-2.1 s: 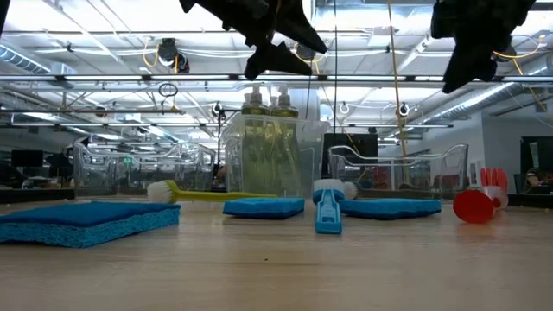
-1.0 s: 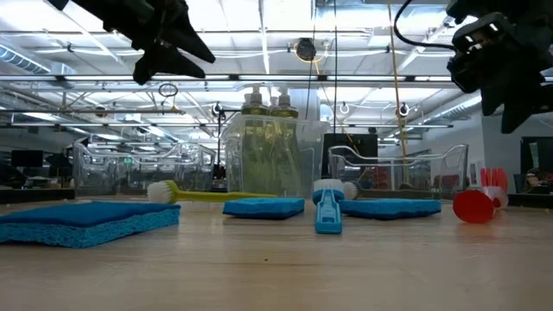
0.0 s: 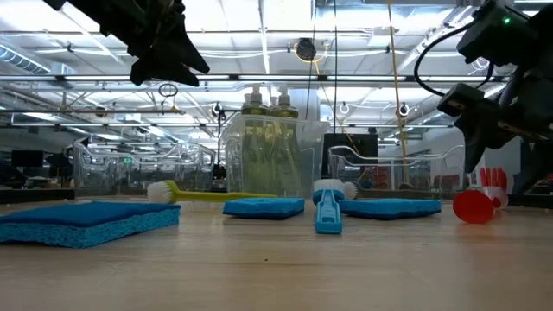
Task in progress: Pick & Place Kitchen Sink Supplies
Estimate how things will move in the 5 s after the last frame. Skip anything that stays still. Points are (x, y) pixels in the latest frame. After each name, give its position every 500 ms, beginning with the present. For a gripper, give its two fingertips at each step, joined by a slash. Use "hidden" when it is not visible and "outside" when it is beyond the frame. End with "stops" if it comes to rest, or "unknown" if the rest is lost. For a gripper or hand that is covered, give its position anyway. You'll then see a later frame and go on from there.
red dish brush: (484, 199) (491, 199) (499, 199) (506, 200) (475, 138) (416, 60) (393, 33) (420, 48) (411, 92) (407, 126) (410, 143)
robot's left gripper: (202, 83)/(210, 70) (202, 83)/(209, 71) (202, 83)/(210, 70) (202, 83)/(210, 70) (202, 83)/(210, 70) (202, 83)/(210, 70) (202, 83)/(210, 70) (202, 83)/(210, 69) (211, 71)/(218, 56) stops
robot's right gripper: (470, 172)/(513, 192) (472, 197)/(514, 210) (489, 208)/(510, 214) (484, 204)/(490, 206) (415, 140)/(418, 143) (378, 55)/(379, 60) outside (402, 25)/(403, 26) (392, 91)/(392, 90) (389, 133)/(388, 132) (399, 152)/(397, 151)

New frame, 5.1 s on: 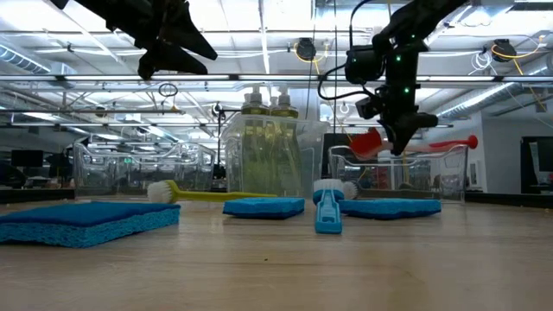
red dish brush: (410, 145) (409, 145) (407, 146) (404, 150) (400, 169) (395, 173) stops
robot's left gripper: (210, 71)/(217, 57) (210, 71)/(217, 57) (210, 71)/(217, 57) (210, 71)/(217, 57) (211, 71)/(217, 57) (211, 71)/(217, 57) (211, 71)/(217, 57) (211, 71)/(217, 57) (211, 71)/(217, 57) (208, 75)/(213, 61) (204, 80)/(209, 66)
robot's right gripper: (400, 154)/(398, 153) (399, 154)/(398, 153) (396, 155)/(393, 153) (390, 156)/(387, 154) (390, 156)/(385, 154) (386, 153)/(379, 147) (375, 115)/(369, 108) (373, 85)/(370, 84) (361, 41)/(362, 58) (351, 40)/(363, 66) (338, 104)/(357, 123)

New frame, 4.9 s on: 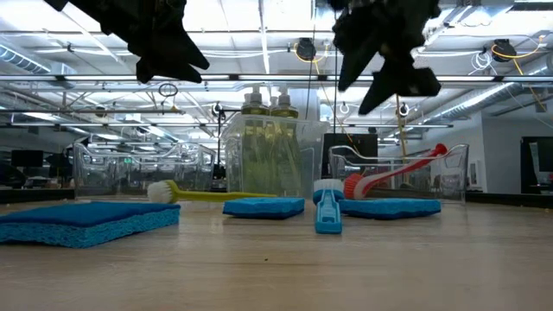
blue dish brush: (328, 206) (328, 206) (328, 206) (328, 206) (350, 207) (350, 163) (354, 63) (405, 60) (409, 105) (404, 136) (402, 146)
robot's left gripper: (204, 80)/(209, 66) (204, 79)/(208, 64) (205, 78)/(208, 64) (205, 78)/(208, 64) (205, 78)/(208, 64) (205, 78)/(208, 64) (205, 78)/(208, 64) (211, 69)/(215, 54) (217, 58)/(221, 40) stops
robot's right gripper: (343, 94)/(361, 113) (316, 142)/(338, 158) (321, 155)/(343, 168) (317, 190)/(340, 201) (316, 209)/(333, 216) (304, 171)/(305, 172) (324, 63)/(325, 64) (381, 59)/(381, 59) (385, 111)/(385, 110) (385, 146)/(385, 146) (385, 156)/(384, 156)

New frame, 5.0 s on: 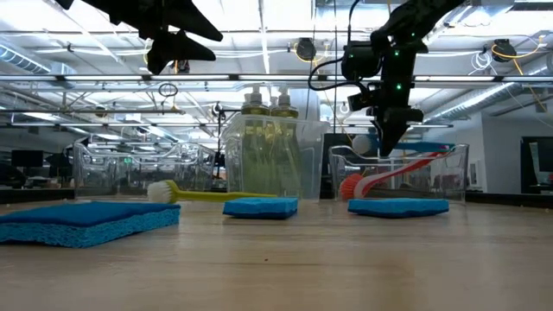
blue dish brush: (402, 146) (398, 172) (399, 179) (399, 187) (400, 194) stops
yellow-green dish brush: (211, 194) (211, 194) (211, 194) (211, 194) (211, 194) (211, 194) (211, 194) (211, 194) (211, 194) (211, 194) (212, 182)
robot's left gripper: (218, 56)/(222, 38) (218, 56)/(222, 38) (218, 56)/(223, 38) (218, 57)/(222, 38) (209, 81)/(217, 66) (215, 139)/(221, 136) (226, 162)/(228, 165) (215, 167)/(216, 171) (211, 170)/(212, 177) (210, 194)/(209, 204) (206, 206)/(206, 210)
robot's right gripper: (385, 156)/(384, 156) (386, 157)/(384, 156) (378, 147)/(377, 145) (364, 72)/(366, 74) (367, 23)/(366, 30) (383, 1)/(381, 10) outside/(385, 8) stops

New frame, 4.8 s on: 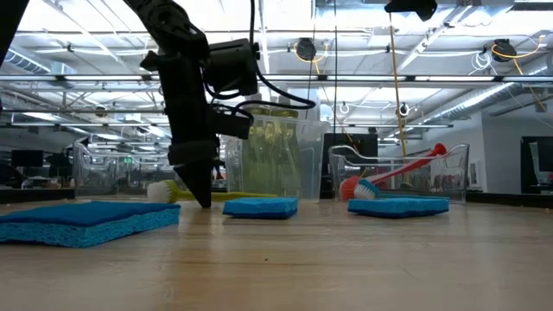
yellow-green dish brush: (211, 194) (215, 164) (219, 133) (232, 95) (259, 57) (286, 60) (312, 63) (324, 62) (328, 63) (329, 64) (344, 69)
robot's left gripper: (207, 204)/(207, 212) (202, 210)/(202, 211) (207, 170)/(207, 170) (236, 107)/(236, 106) (264, 59)/(265, 57) (294, 64)/(294, 62) (320, 67)/(321, 65) (327, 71)/(328, 70) (329, 69)/(330, 68) (329, 68)/(330, 67) (323, 77)/(334, 62)
robot's right gripper: outside/(386, 9) (387, 2)/(385, 12) (386, 4)/(383, 13) (382, 5)/(375, 16) (357, 20)/(348, 28) (354, 29)/(343, 34) (363, 49)/(351, 53) (364, 65)/(351, 68) (357, 66)/(350, 68) (358, 70)/(357, 70) (366, 82)/(366, 82)

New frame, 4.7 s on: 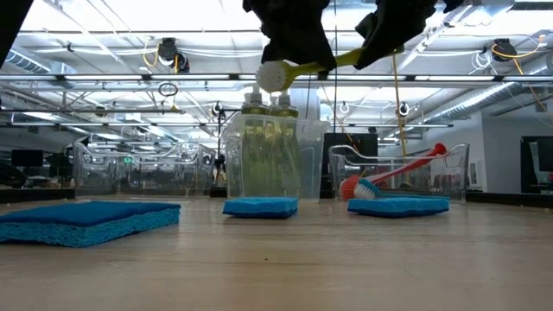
yellow-green dish brush: (329, 64) (354, 72) (379, 79) (404, 87) (398, 123) (393, 149) (400, 171) (405, 184) stops
robot's left gripper: (328, 71)/(332, 65) (317, 66)/(332, 45) (268, 42)/(280, 22) (256, 31)/(267, 14) (216, 31)/(225, 4) (184, 31)/outside (181, 42)/(186, 9) (180, 45)/(184, 14) (172, 59)/(177, 31) (172, 58)/(176, 29) (172, 57)/(174, 27)
robot's right gripper: (360, 74)/(359, 74) (376, 91)/(376, 91) (402, 93)/(402, 93) (421, 83)/(421, 83) (416, 129)/(416, 129) (412, 145)/(411, 145) (405, 144)/(404, 143) (395, 130)/(394, 127) (390, 73)/(388, 78) (413, 7)/(400, 23) outside/(519, 47)

